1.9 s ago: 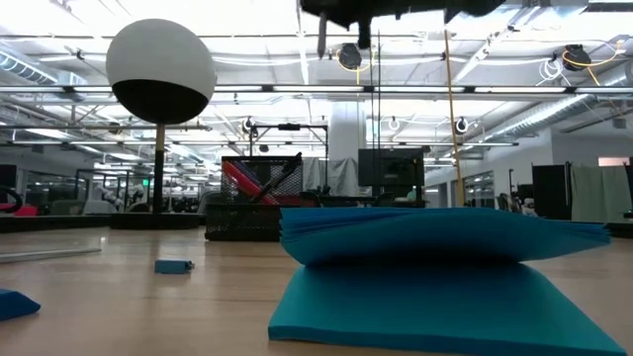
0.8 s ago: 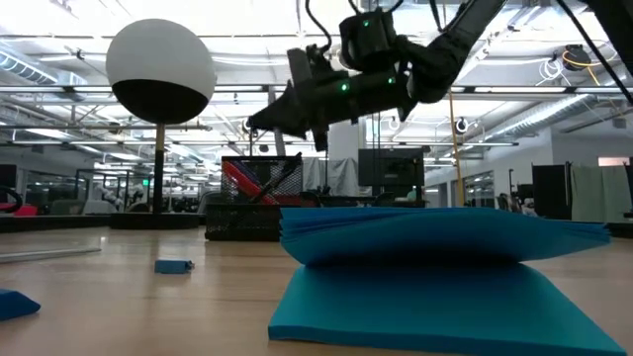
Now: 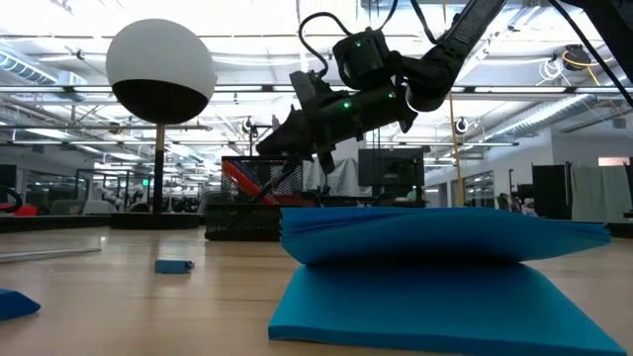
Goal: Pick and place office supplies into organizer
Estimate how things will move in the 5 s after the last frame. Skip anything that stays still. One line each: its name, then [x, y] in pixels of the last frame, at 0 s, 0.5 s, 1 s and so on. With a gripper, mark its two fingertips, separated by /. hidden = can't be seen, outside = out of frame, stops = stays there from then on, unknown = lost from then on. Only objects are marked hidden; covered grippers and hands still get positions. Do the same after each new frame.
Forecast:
gray marker pen: [280, 158] [271, 184] [268, 195] stops
robot's left gripper: outside outside outside outside outside outside outside outside outside outside [300, 20]/outside
robot's right gripper: [265, 146]/[266, 148] [261, 139]/[266, 149] [263, 78]/[265, 91] [289, 4]/[290, 17] outside outside outside outside outside/[412, 41] [516, 59]/[450, 107] [558, 106]/[468, 147]

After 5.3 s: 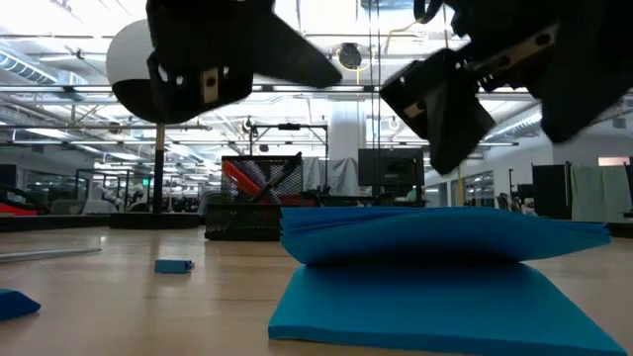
blue sticky note pad: [440, 279] [440, 279] [440, 279] [456, 296] [475, 307] [484, 299] [479, 296] [444, 272] [413, 247] [404, 239] [395, 233]
robot's left gripper: [342, 71]/outside [261, 172]/[281, 123] [256, 210]/[277, 161] [312, 332]/[358, 285] [343, 324]/[396, 276] [347, 322]/[401, 273] [343, 324]/[399, 272] [293, 141]/[303, 118] [282, 11]/[285, 1] [259, 16]/[261, 8] [264, 41]/[266, 34]
robot's right gripper: [532, 94]/[445, 137] [523, 172]/[435, 200] [526, 170]/[436, 200] [527, 187]/[438, 212] [567, 301]/[461, 301] [538, 329]/[516, 327] [525, 354]/[525, 354] [436, 240]/[436, 240] [411, 159]/[411, 159] [379, 117]/[379, 117] [383, 108]/[376, 120]

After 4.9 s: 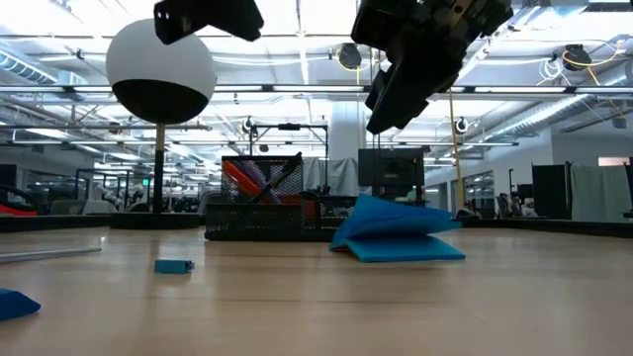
blue sticky note pad: [396, 232] [395, 234] [387, 237] [352, 245] [316, 247] [343, 247] [364, 243] [381, 236] [392, 232] stops
robot's left gripper: [261, 35]/[263, 29] [273, 60]/[275, 55] [273, 61]/[275, 55] [276, 65]/[278, 60] [256, 78]/[257, 72] [242, 144]/[245, 136] [275, 210]/[279, 201] [314, 199]/[318, 191] [327, 199]/[330, 192] [321, 208]/[324, 202] [321, 214]/[323, 209]
robot's right gripper: [380, 111]/[376, 119] [438, 150]/[411, 168] [445, 204]/[416, 215] [453, 269]/[423, 270] [445, 295]/[432, 298] [447, 280]/[433, 289] [434, 213]/[420, 233] [411, 140]/[415, 177] [441, 177]/[465, 208] [403, 178]/[431, 210] [426, 194]/[457, 224]

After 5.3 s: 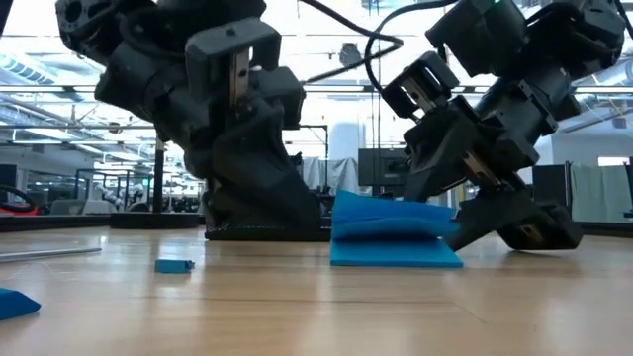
blue sticky note pad: [392, 232] [423, 218] [415, 220] [360, 152] [318, 129] [348, 127] [357, 134] [360, 141] [361, 148] [360, 153] [349, 154]
robot's left gripper: [319, 225]/[321, 220] [362, 236]/[365, 229] [361, 246]/[364, 240] [295, 127]/[297, 123] [263, 60]/[264, 55] [248, 61]/[249, 56] [241, 19]/[242, 13] outside outside [256, 2]/outside [257, 5]/[259, 0]
robot's right gripper: [414, 206]/[446, 239] [402, 211]/[432, 243] [391, 206]/[392, 208] [346, 153]/[346, 154] [311, 126]/[311, 126] [334, 121]/[334, 121] [347, 130]/[347, 130] [351, 142]/[351, 142] [353, 142]/[353, 142] [353, 145]/[353, 146] [343, 150]/[343, 150]

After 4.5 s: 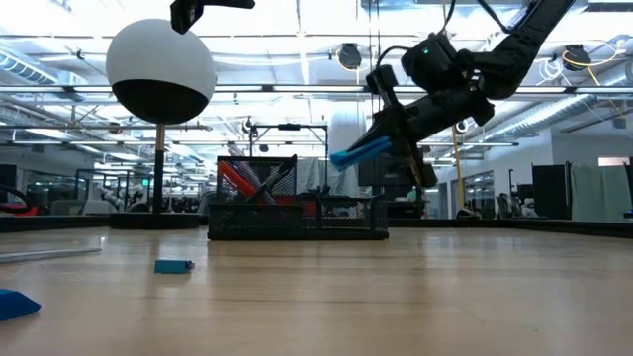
blue sticky note pad: [360, 153] [349, 154] [345, 157] [329, 201] [325, 210] [325, 210] [325, 210] [325, 209] [346, 209] [362, 209] [362, 209]
gray marker pen: [265, 195] [265, 195] [265, 195] [265, 195] [265, 195] [265, 195] [265, 195] [265, 195] [277, 195] [286, 196] [286, 196]
black mesh desk organizer: [294, 204] [294, 204] [294, 204] [294, 204] [294, 204] [294, 204] [294, 204] [294, 204] [307, 204] [316, 205] [316, 205]
robot's left gripper: [256, 2]/outside [257, 5]/[259, 0] [257, 6]/[258, 1] [257, 6]/[259, 1] [257, 6]/[259, 1] [257, 6]/[259, 2] [258, 8]/[259, 3] [258, 9]/[259, 4] [257, 9]/[258, 5] [257, 17]/[258, 12] [257, 18]/[258, 14]
robot's right gripper: [353, 145]/[353, 146] [343, 150]/[343, 150] [337, 149]/[340, 154] [334, 142]/[343, 162] [324, 119]/[330, 138] [327, 134]/[335, 153] [327, 134]/[333, 149] [328, 151]/[331, 163] [341, 188]/[344, 197] [338, 148]/[342, 155] [358, 160]/[363, 164]

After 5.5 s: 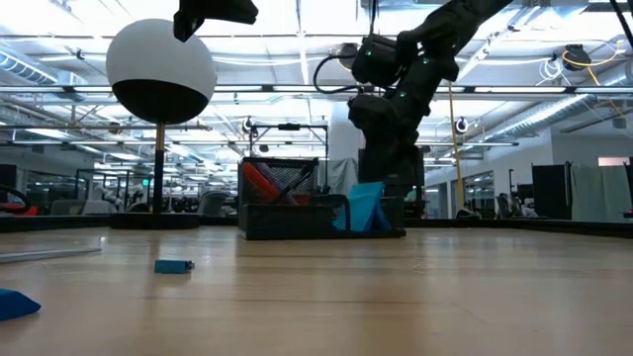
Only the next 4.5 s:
blue sticky note pad: [362, 209] [354, 203] [348, 194] [344, 186] [344, 179] [345, 171] [345, 167] [356, 179] [355, 209] [355, 209]
robot's right gripper: [366, 173]/[373, 179] [360, 187]/[363, 190] [348, 171]/[349, 172] [353, 161]/[353, 161] [341, 156]/[341, 156] [356, 149]/[356, 149] [355, 149]/[356, 149] [353, 146]/[358, 154] [350, 139]/[361, 160] [350, 137]/[360, 157]

